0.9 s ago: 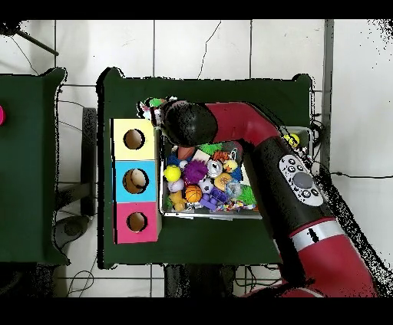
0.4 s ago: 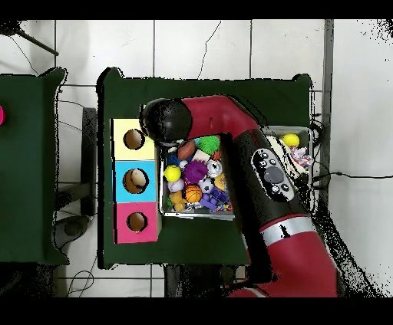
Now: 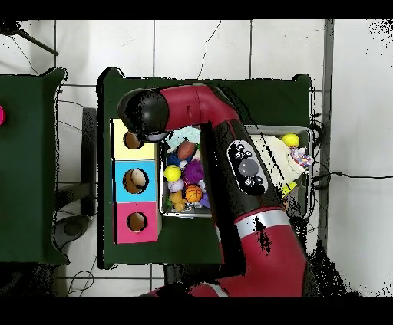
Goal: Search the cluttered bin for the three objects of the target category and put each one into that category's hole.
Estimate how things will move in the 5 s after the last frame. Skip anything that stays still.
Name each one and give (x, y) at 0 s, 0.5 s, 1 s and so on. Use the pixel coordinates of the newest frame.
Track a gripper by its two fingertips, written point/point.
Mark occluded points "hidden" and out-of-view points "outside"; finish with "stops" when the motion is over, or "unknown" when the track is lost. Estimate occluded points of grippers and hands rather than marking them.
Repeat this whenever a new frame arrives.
light blue cloth: (176, 130) (173, 127) (174, 126) (186, 128) (199, 136) (206, 147) (206, 154) stops
gripper: (149, 117)/(149, 117) (158, 104)/(158, 104) (183, 106)/(183, 106) (198, 111)/(198, 111) (204, 124)/(204, 124) (211, 139)/(213, 139) (199, 145)/(212, 143) (194, 146)/(207, 144) (174, 144)/(187, 141) (135, 129)/(149, 125) (117, 110)/(130, 105)

